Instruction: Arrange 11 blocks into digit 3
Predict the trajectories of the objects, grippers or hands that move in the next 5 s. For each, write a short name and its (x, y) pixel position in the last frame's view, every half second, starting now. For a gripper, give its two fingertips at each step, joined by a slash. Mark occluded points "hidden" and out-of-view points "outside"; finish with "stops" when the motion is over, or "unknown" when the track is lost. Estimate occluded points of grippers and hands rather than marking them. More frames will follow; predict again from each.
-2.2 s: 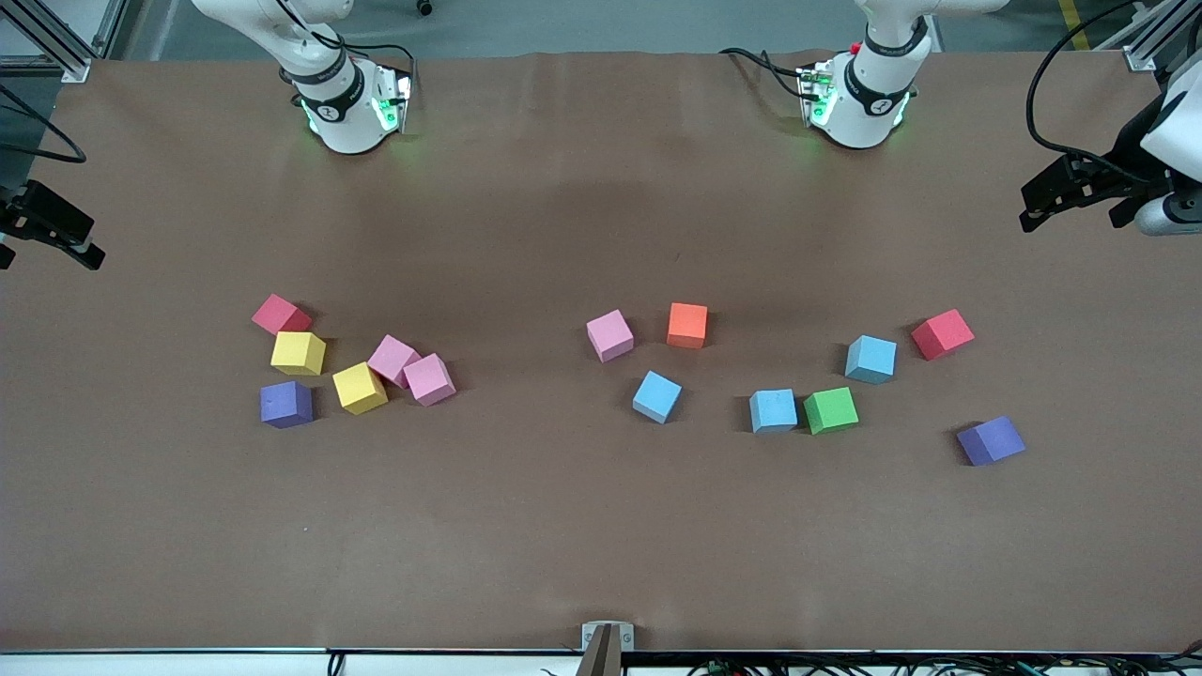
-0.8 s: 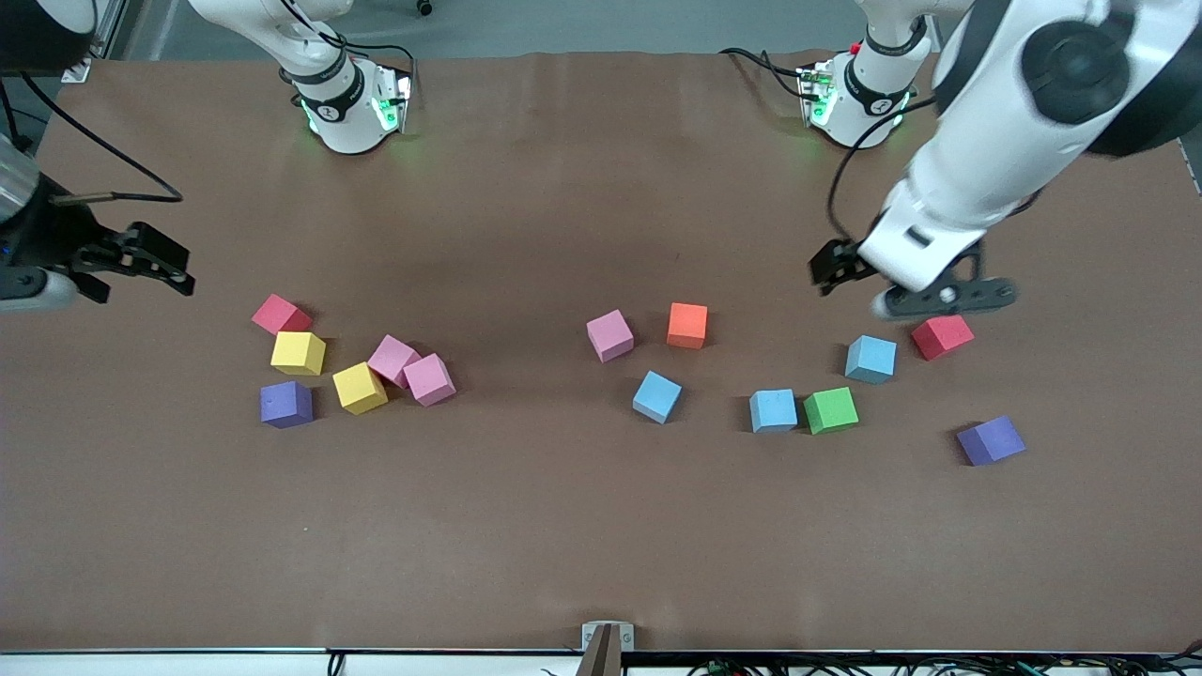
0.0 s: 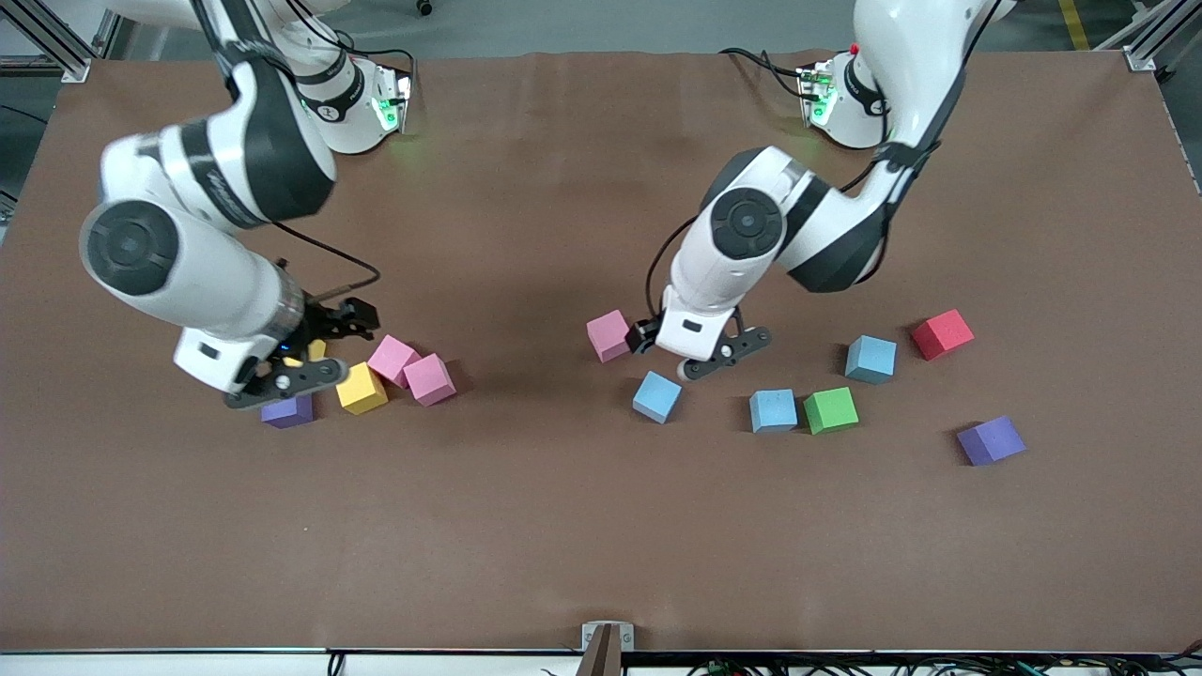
pink block: (610, 336) (610, 336) (610, 336) (610, 336) (610, 336) (610, 336) (610, 319) (612, 295) (614, 276) (616, 261) (616, 261)
pink block: (428, 379) (428, 379) (429, 380) (432, 381) (433, 381) (434, 381) (435, 381) (439, 380) (446, 379) (449, 373) (461, 354)
robot's left gripper: (644, 348)/(694, 325) (602, 335)/(643, 304) (600, 335)/(639, 307) (590, 346)/(629, 321) (589, 345)/(629, 321) (591, 344)/(627, 324) (598, 332)/(625, 323) (596, 273)/(624, 269) (601, 257)/(628, 256) stops
robot's right gripper: (301, 352)/(365, 333) (347, 388)/(400, 361) (372, 394)/(419, 366) (402, 380)/(447, 353) (404, 383)/(447, 357) (404, 385)/(447, 359) (407, 379)/(446, 357) (419, 378)/(443, 364) (424, 387)/(444, 367) (428, 377)/(438, 351) (441, 363)/(448, 336)

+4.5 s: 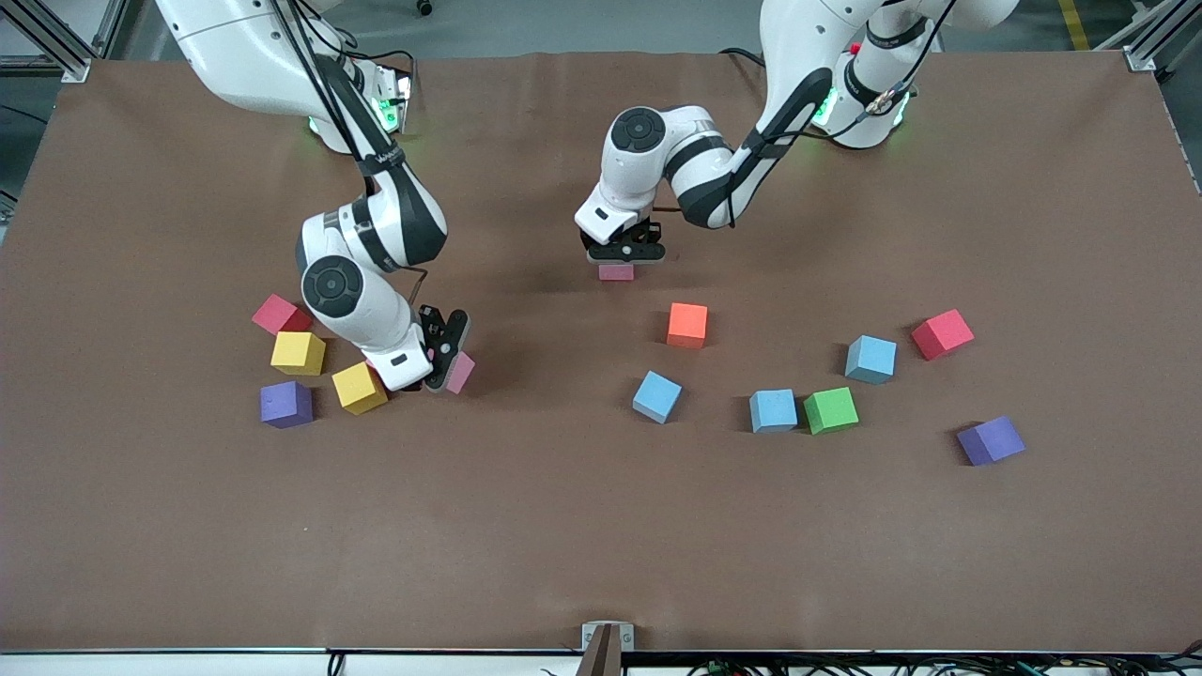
pink block: (449, 372) (462, 353) (462, 351) (502, 317) (543, 282) (558, 267) (575, 261) stops
robot's left gripper: (601, 257)/(628, 256) (597, 259)/(629, 257) (590, 260)/(638, 258) (636, 300)/(688, 296) (654, 321)/(703, 327) (653, 321)/(701, 328) (657, 323)/(705, 331) (661, 321)/(709, 328) (664, 323)/(704, 326) (672, 331)/(702, 330) (686, 325)/(716, 315)
robot's right gripper: (428, 376)/(438, 349) (441, 363)/(448, 336) (440, 363)/(445, 336) (475, 338)/(476, 312) (524, 291)/(525, 267) (539, 276)/(540, 252) (558, 271)/(558, 247) (565, 274)/(564, 251) (569, 274)/(567, 251) (571, 282)/(568, 242) (553, 282)/(553, 238)

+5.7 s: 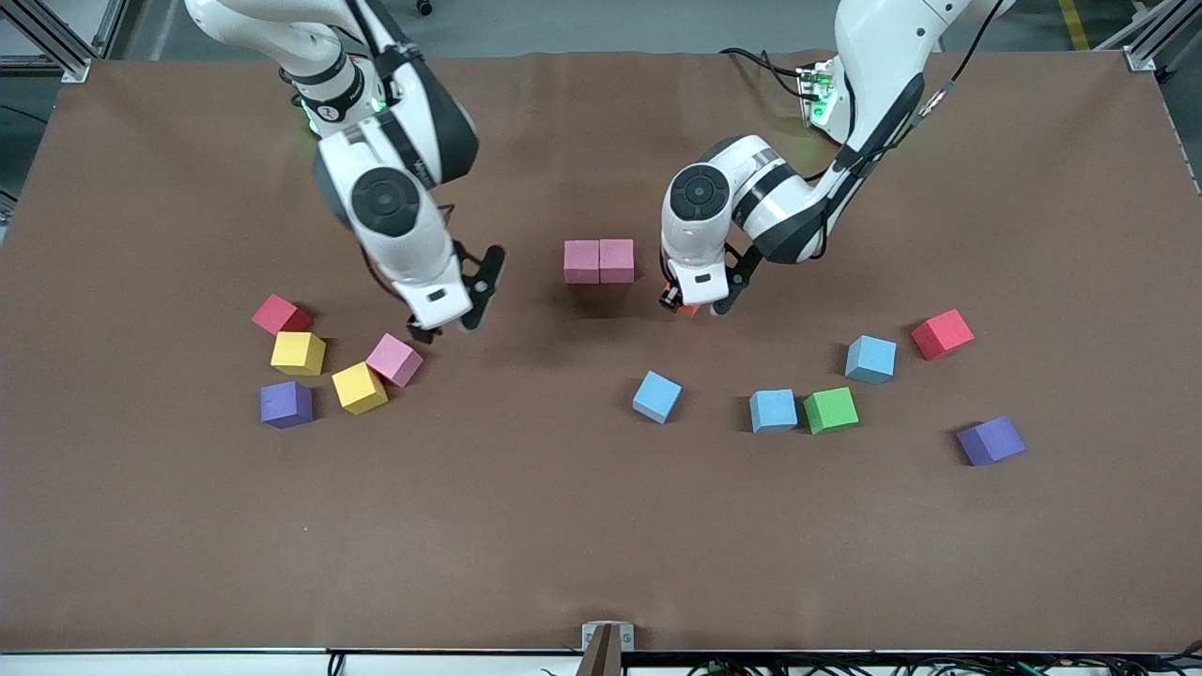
orange block: (689, 295) (687, 284) (681, 276) (672, 272) (662, 268) (656, 266) stops
pink block: (393, 361) (393, 361) (393, 361) (393, 361) (393, 361) (393, 361) (393, 361) (393, 361) (400, 357) (438, 347) (503, 332)
robot's left gripper: (677, 303)/(693, 277) (683, 300)/(689, 270) (680, 288)/(679, 259) (672, 284)/(670, 255) (660, 282)/(657, 253) (654, 282)/(651, 253) (648, 280)/(646, 252) (648, 280)/(645, 251) (647, 281)/(644, 245) (646, 273)/(644, 229) (654, 271)/(652, 225)
robot's right gripper: (437, 329)/(456, 279) (358, 363)/(392, 316) (338, 348)/(393, 330) (347, 341)/(402, 346) (353, 339)/(400, 361) (361, 343)/(401, 370) (363, 347)/(401, 374) (369, 346)/(406, 373) (381, 353)/(403, 370) (423, 343)/(448, 355) (491, 332)/(519, 333)

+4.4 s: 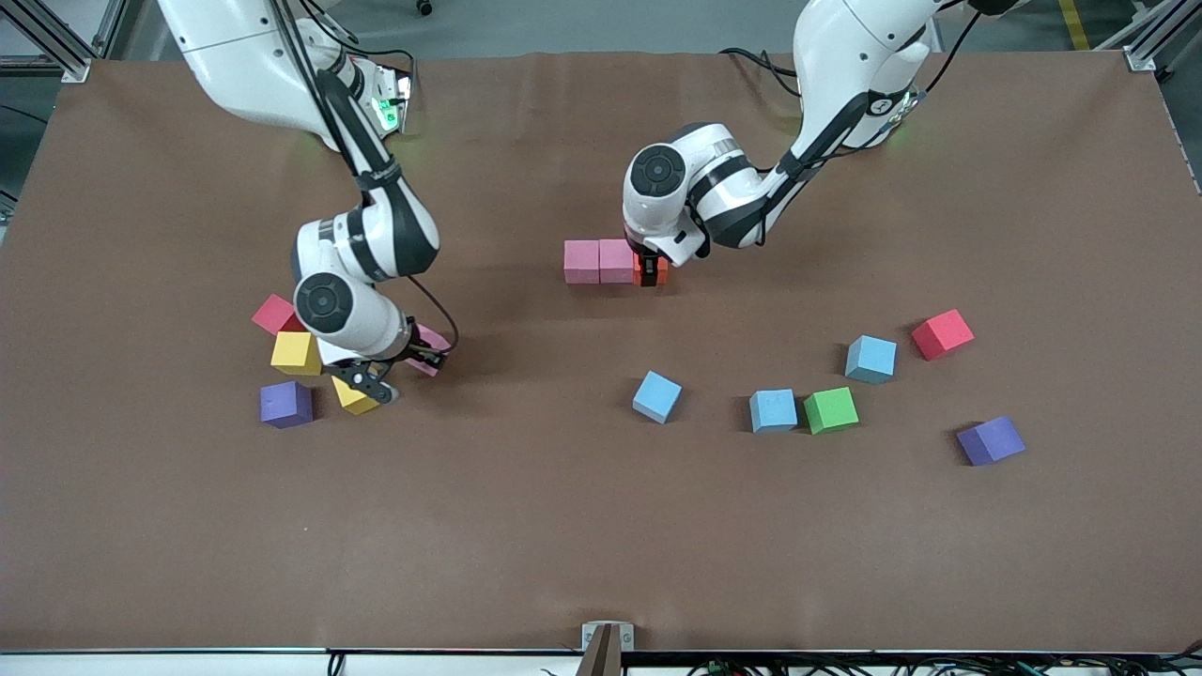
pink block: (424, 349) (493, 336) (543, 319) (575, 304) (581, 297) stops
robot's left gripper: (645, 276)/(643, 232) (652, 268)/(650, 223) (668, 291)/(667, 242) (710, 331)/(721, 276) (720, 344)/(751, 295) (754, 360)/(802, 323) (780, 361)/(834, 329) (781, 354)/(836, 324) (776, 349)/(833, 321) (784, 347)/(844, 324) (795, 358)/(856, 343)
robot's right gripper: (411, 345)/(435, 358) (477, 332)/(504, 335) (540, 326)/(567, 323) (563, 315)/(590, 312) (568, 306)/(595, 304) (568, 301)/(594, 299) (568, 300)/(594, 298) (566, 297)/(593, 295) (558, 297)/(601, 295) (506, 322)/(561, 323) (380, 377)/(436, 364)

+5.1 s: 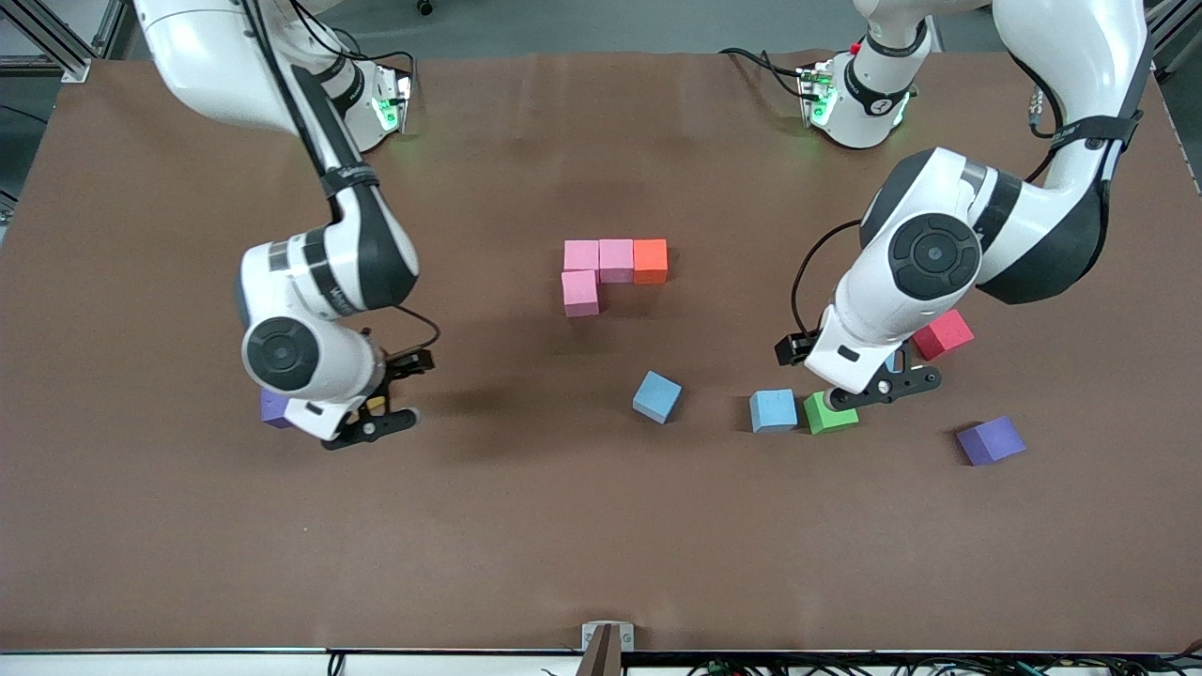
yellow block: (359, 389) (359, 389) (359, 389) (362, 389) (367, 387) (424, 375) (492, 360) (561, 345) (576, 339) (582, 333) (584, 327)
robot's left gripper: (794, 360)/(854, 345) (773, 378)/(829, 360) (761, 386)/(813, 367) (760, 386)/(813, 371) (758, 390)/(811, 376) (759, 388)/(812, 376) (751, 396)/(802, 386) (752, 398)/(804, 391) (756, 401)/(808, 396) stops
robot's right gripper: (361, 385)/(416, 368) (316, 413)/(363, 386) (333, 399)/(376, 372) (335, 401)/(378, 375) (347, 396)/(373, 380) (398, 385)/(423, 370) (489, 365)/(517, 356) (554, 346)/(581, 342) (563, 344)/(590, 341) (567, 339)/(594, 335) (569, 333)/(596, 330)

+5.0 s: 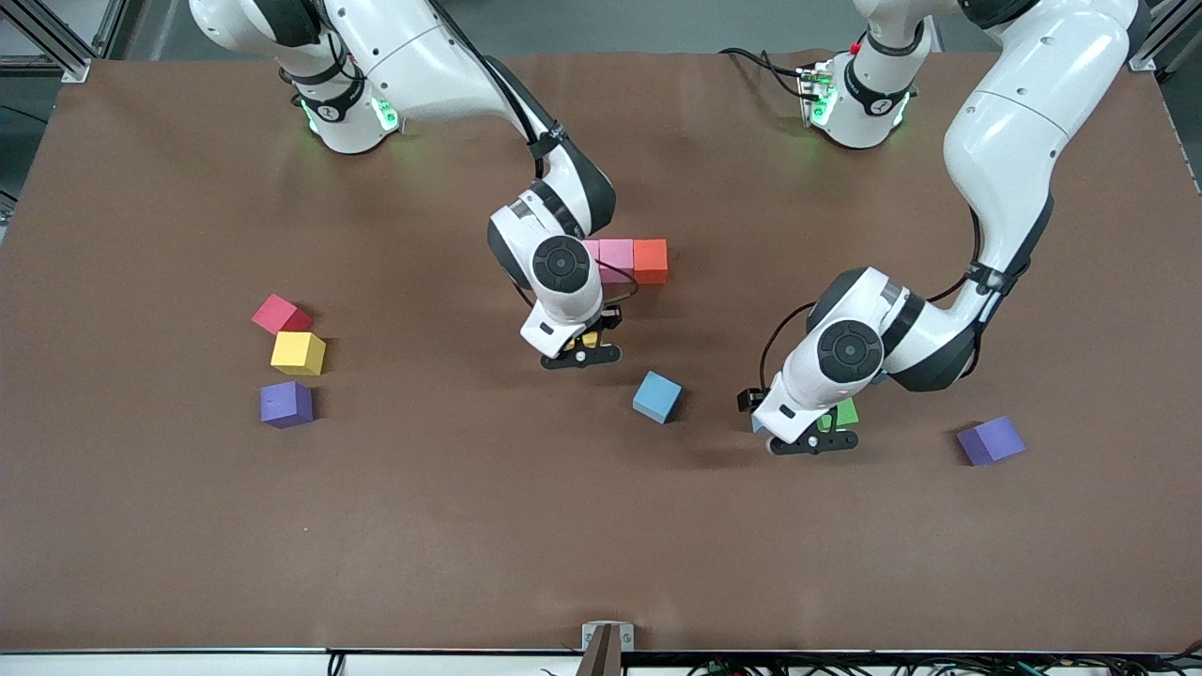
light blue block: (772, 409) (772, 410) (774, 411) (771, 406) (746, 379) (720, 354) (681, 344) (653, 332) (640, 331) (630, 328) (625, 328)
robot's left gripper: (754, 409)/(805, 404) (754, 413)/(803, 408) (755, 419)/(801, 415) (761, 423)/(793, 420) (760, 392)/(793, 380) (713, 364)/(734, 339) (682, 362)/(688, 331) (658, 348)/(654, 317) (646, 349)/(642, 319) (631, 342)/(628, 312) (628, 345)/(627, 316)
robot's right gripper: (569, 333)/(596, 329) (570, 329)/(597, 326) (570, 327)/(597, 323) (554, 315)/(600, 309) (539, 315)/(590, 311) (429, 367)/(486, 362) (310, 410)/(364, 395) (251, 433)/(304, 411) (246, 420)/(295, 398) (255, 414)/(303, 393) (266, 414)/(298, 400)

